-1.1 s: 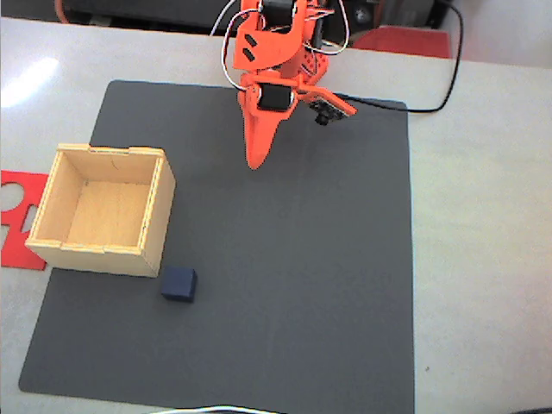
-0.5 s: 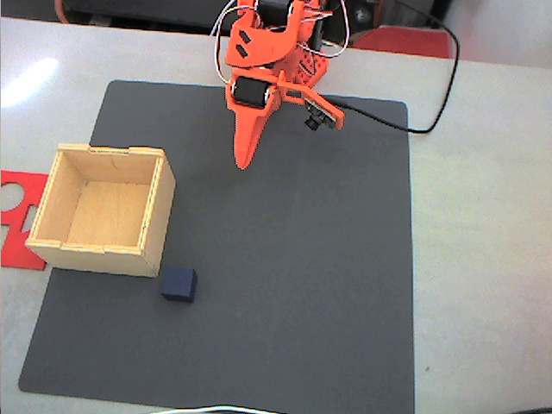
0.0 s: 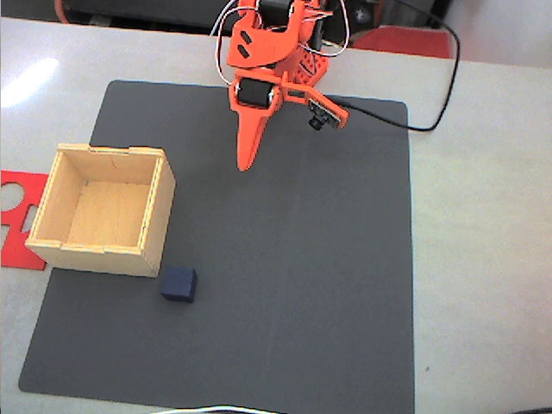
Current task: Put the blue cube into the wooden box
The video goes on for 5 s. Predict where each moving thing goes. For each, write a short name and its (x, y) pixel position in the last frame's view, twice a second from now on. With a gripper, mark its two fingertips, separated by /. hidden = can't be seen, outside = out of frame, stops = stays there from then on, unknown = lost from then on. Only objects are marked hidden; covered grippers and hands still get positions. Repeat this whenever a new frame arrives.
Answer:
dark blue cube: (179, 285) (179, 285) (179, 285) (179, 285) (179, 285) (180, 288) (181, 292) (182, 293) (196, 292) (164, 249) (96, 179)
gripper: (245, 169)/(243, 170) (247, 179)/(241, 182) (243, 234)/(233, 251) (180, 263)/(160, 280) (168, 267)/(141, 290) (168, 279)/(143, 307) (178, 283)/(156, 326) (191, 277)/(180, 315) (198, 276)/(195, 294) (247, 302)/(251, 320) (184, 243)/(182, 258)

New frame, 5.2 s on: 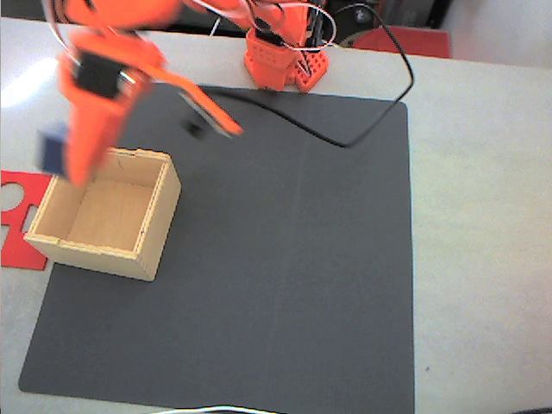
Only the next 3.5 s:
dark blue cube: (68, 151) (34, 140) (59, 176) (75, 192) (89, 238) stops
gripper: (97, 173)/(84, 183) (59, 152)/(43, 164) (83, 182)/(69, 196) (97, 194)/(85, 209) (97, 194)/(81, 215) (67, 160)/(67, 160) outside outside

